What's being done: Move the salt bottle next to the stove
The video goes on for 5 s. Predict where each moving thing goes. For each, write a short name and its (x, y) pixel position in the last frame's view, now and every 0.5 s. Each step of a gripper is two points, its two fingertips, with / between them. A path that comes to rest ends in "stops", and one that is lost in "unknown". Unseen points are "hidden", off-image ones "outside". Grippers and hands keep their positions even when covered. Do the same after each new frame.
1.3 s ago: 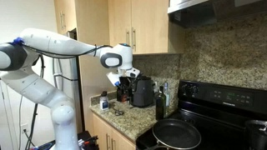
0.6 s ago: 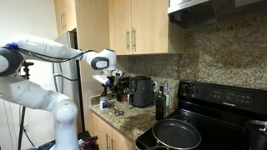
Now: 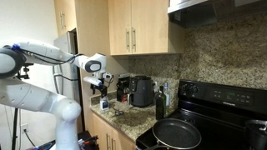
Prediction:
gripper: (103, 98)/(95, 94) (92, 100)/(83, 98) (95, 96)/(85, 95) (97, 91)/(89, 90) (103, 91)/(96, 91) (103, 91)/(95, 90) (105, 93)/(97, 92) (106, 94)/(100, 93) (107, 94)/(101, 93) (107, 95)/(101, 94) (107, 97)/(101, 96)

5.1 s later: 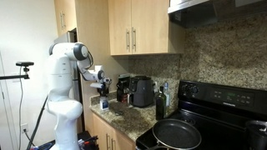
white salt bottle with blue label: (104, 103) (107, 99) (109, 95) (112, 91) (124, 95) (129, 97) (142, 108) (146, 111) (151, 114) (153, 117) (153, 117)
gripper: (107, 97)/(101, 96) (106, 97)/(102, 96) (111, 90)/(107, 89) (115, 82)/(111, 81) (127, 89)/(125, 87) (132, 90)/(130, 88) (143, 101)/(143, 98) (143, 106)/(144, 103) (151, 107)/(153, 104) (153, 111)/(155, 107) (153, 108)/(155, 103)

